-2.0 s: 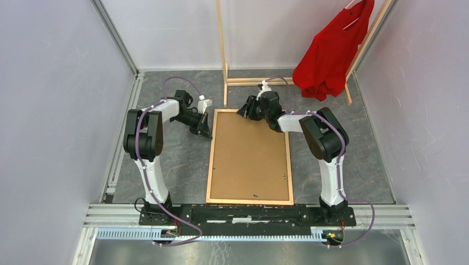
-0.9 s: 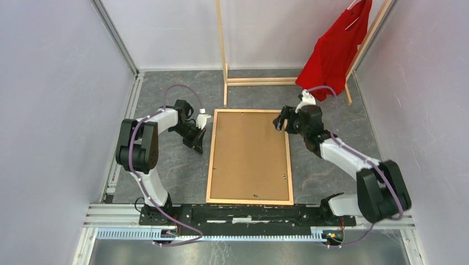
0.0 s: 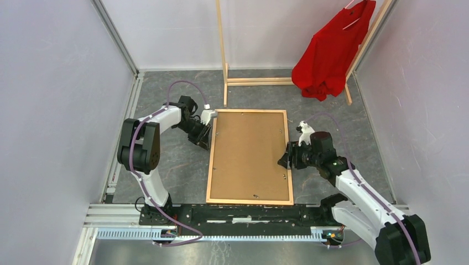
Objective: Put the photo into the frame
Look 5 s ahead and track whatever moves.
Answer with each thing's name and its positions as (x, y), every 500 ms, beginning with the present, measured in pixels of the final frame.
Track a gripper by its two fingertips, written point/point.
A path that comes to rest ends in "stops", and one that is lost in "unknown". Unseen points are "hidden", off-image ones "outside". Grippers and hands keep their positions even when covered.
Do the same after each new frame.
robot's right gripper: (278, 162)/(288, 160) (258, 186)/(266, 181) (253, 197)/(260, 192) (251, 201)/(257, 195) (251, 203)/(256, 198) (246, 193)/(251, 188) (251, 199)/(256, 194) (250, 201)/(255, 195) stops

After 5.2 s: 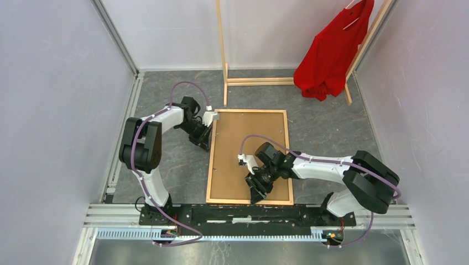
wooden picture frame: (250, 155) (250, 155) (250, 155) (250, 155) (243, 156) (238, 156) (237, 156) (247, 157) (263, 159) stops
robot's left gripper: (208, 150)/(208, 150) (208, 150)/(208, 150) (207, 148)/(210, 150) (208, 139)/(212, 141) (209, 128)/(213, 129) (212, 122)/(215, 124) (214, 122)/(217, 124) (215, 121)/(217, 124) (195, 119)/(205, 124) (216, 147)/(225, 157) (227, 150)/(233, 156)
robot's right gripper: (251, 203)/(254, 198) (251, 205)/(254, 198) (252, 159)/(265, 150) (279, 175)/(296, 172) (262, 196)/(274, 188) (251, 205)/(262, 197) (250, 214)/(259, 204) (244, 217)/(253, 205) (240, 145)/(253, 133) (259, 132)/(275, 124) (277, 153)/(295, 147)

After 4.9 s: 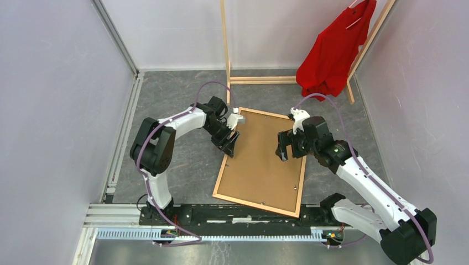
wooden picture frame: (265, 159) (265, 160) (254, 147) (251, 144) (250, 143) (250, 143) (252, 143) (247, 143) (244, 146) stops
robot's left gripper: (226, 149)/(233, 156) (226, 150)/(229, 153) (221, 130)/(223, 134) (219, 118)/(220, 127) (199, 104)/(207, 122) (183, 155)/(190, 171) (184, 145)/(195, 158) (177, 114)/(191, 124) (181, 122)/(193, 130) (190, 137)/(196, 141) (193, 142)/(194, 142)
robot's right gripper: (276, 152)/(294, 145) (278, 157)/(297, 151) (276, 159)/(293, 154) (268, 137)/(286, 132) (268, 98)/(286, 96) (270, 104)/(287, 103) (277, 117)/(294, 118) (275, 143)/(292, 145) (281, 153)/(299, 155) (242, 135)/(257, 131) (197, 141)/(206, 134)

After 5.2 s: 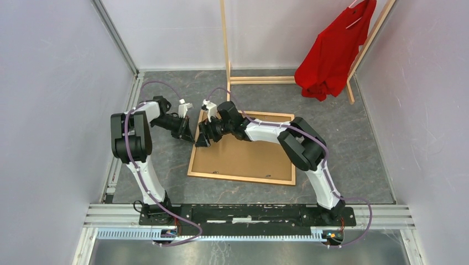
wooden picture frame: (244, 146) (244, 146) (244, 146) (245, 146) (250, 150) (256, 152) (265, 148) (265, 145) (261, 146) stops
robot's left gripper: (194, 142)/(194, 142) (194, 142)/(194, 142) (190, 141)/(194, 142) (195, 142)/(198, 143) (202, 142)/(204, 144) (212, 136)/(215, 138) (223, 129)/(225, 131) (231, 111)/(234, 115) (204, 112)/(210, 119) (192, 143)/(197, 148) (195, 137)/(200, 140)
robot's right gripper: (196, 145)/(204, 138) (193, 153)/(201, 145) (218, 150)/(227, 143) (275, 143)/(292, 139) (283, 175)/(299, 171) (287, 185)/(302, 182) (289, 190)/(305, 188) (271, 193)/(283, 191) (267, 180)/(279, 176) (239, 140)/(249, 136) (214, 145)/(223, 139)

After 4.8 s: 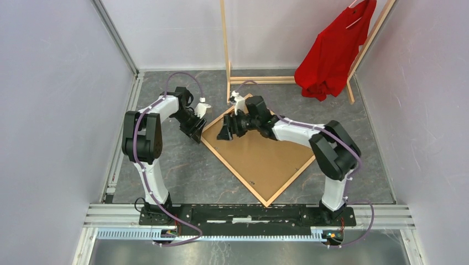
robot's right gripper: (218, 137)/(228, 132) (212, 148)/(220, 142) (209, 150)/(216, 144) (210, 147)/(217, 141) (209, 150)/(216, 144) (208, 152)/(215, 146) (209, 152)/(216, 145) (241, 161)/(250, 154) (248, 182)/(256, 173) (247, 187)/(253, 177) (245, 188)/(251, 179)

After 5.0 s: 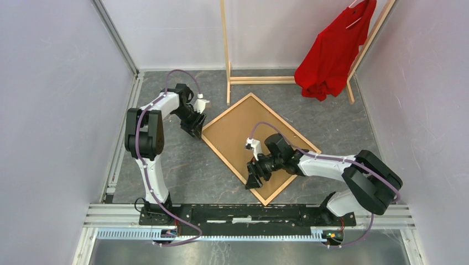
wooden picture frame: (260, 146) (260, 146) (260, 146) (260, 146) (260, 146) (260, 146) (260, 146) (255, 144) (245, 141) (236, 139) (234, 131)
robot's left gripper: (195, 136)/(201, 139) (196, 136)/(201, 139) (196, 136)/(201, 139) (196, 136)/(201, 139) (197, 136)/(202, 139) (196, 136)/(201, 139) (189, 126)/(198, 133) (188, 134)/(195, 147) (185, 131)/(185, 151) (188, 126)/(187, 136) (185, 125)/(184, 129)
robot's right gripper: (245, 188)/(251, 179) (245, 189)/(250, 180) (245, 190)/(250, 181) (245, 192)/(250, 183) (244, 191)/(249, 183) (238, 174)/(246, 165) (229, 174)/(236, 165) (234, 169)/(234, 169) (222, 153)/(222, 153) (220, 154)/(220, 154) (222, 147)/(230, 131)

